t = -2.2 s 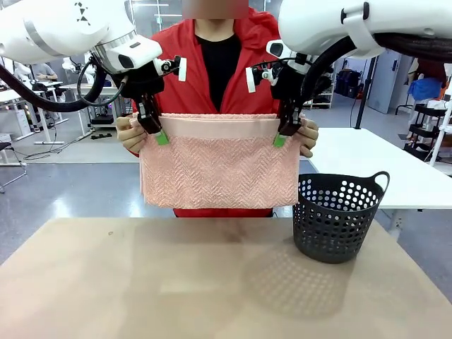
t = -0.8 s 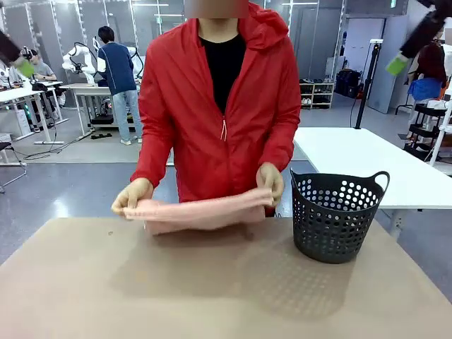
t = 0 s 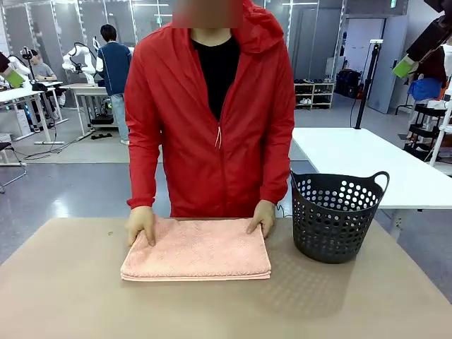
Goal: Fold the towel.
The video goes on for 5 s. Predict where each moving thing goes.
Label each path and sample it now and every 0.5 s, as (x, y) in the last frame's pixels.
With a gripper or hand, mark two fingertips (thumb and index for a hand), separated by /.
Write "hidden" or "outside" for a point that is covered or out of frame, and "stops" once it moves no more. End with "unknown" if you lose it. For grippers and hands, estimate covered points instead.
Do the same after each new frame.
pink towel: (197, 250) (219, 250) (233, 254) (219, 277) (213, 292) stops
black perforated basket: (335, 216) (335, 216) (335, 216) (335, 216) (335, 216) (330, 206) (316, 181) (309, 158) (327, 144) (345, 134) (357, 136)
hand on the left: (152, 244)/(131, 245) (205, 226)/(194, 234) (225, 217)/(223, 227) (170, 203)/(169, 207) (168, 209)/(166, 213) (175, 220)/(170, 225) (202, 220)/(196, 225) (229, 217)/(223, 222) (258, 204)/(259, 206) (282, 194)/(289, 193) (284, 196)/(293, 197)
hand on the right: (249, 232)/(263, 237) (245, 224)/(263, 235) (240, 220)/(260, 236) (234, 248)/(251, 257) (254, 240)/(269, 247) (290, 196)/(297, 198) (297, 163)/(304, 166) (305, 135)/(311, 140) (315, 126)/(317, 134) (322, 121)/(322, 132) (318, 130)/(321, 142)
robot's left gripper: (16, 83)/outside (16, 83)/outside (16, 83)/outside (16, 83)/outside (16, 83)/outside (16, 83)/outside (16, 83)/outside (22, 93)/(0, 82) (59, 166)/(41, 168) (93, 214)/(77, 223) (143, 242)/(128, 256)

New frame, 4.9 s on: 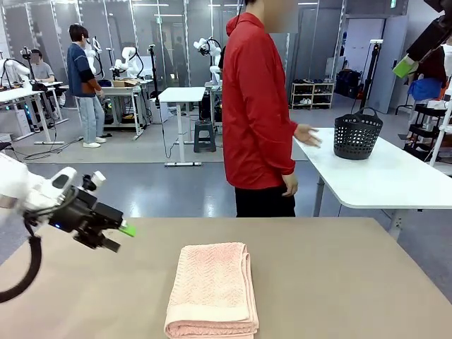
pink towel: (213, 292) (213, 292) (213, 292) (213, 292) (213, 292) (213, 292) (216, 292) (220, 292) (217, 290) (208, 288) (198, 286)
hand on the left: (283, 195)/(292, 196) (289, 202)/(298, 202) (294, 209)/(304, 209) (298, 211)/(308, 210) (295, 192)/(304, 191) (288, 181)/(295, 181) (287, 184)/(294, 183) (291, 186)/(298, 186) (295, 187)/(302, 187) (297, 188)/(304, 188) (299, 189)/(307, 189)
robot's left gripper: (136, 237)/(121, 250) (149, 253)/(134, 268) (149, 251)/(133, 265) (156, 255)/(142, 273) (174, 263)/(162, 283) (186, 266)/(174, 288) (196, 272)/(192, 282) (197, 280)/(197, 280) (197, 274)/(196, 276) (196, 274)/(195, 276) (176, 267)/(174, 269)

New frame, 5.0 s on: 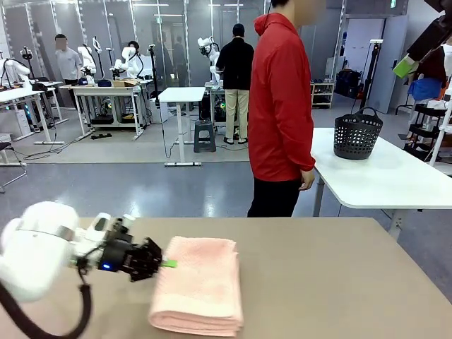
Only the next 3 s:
pink towel: (198, 286) (140, 277) (81, 267) (57, 265) stops
robot's left gripper: (176, 267)/(174, 269) (80, 257)/(79, 259) (36, 253)/(35, 255) (38, 241)/(25, 256) (26, 240)/(7, 251) (21, 241)/outside (21, 241)/outside

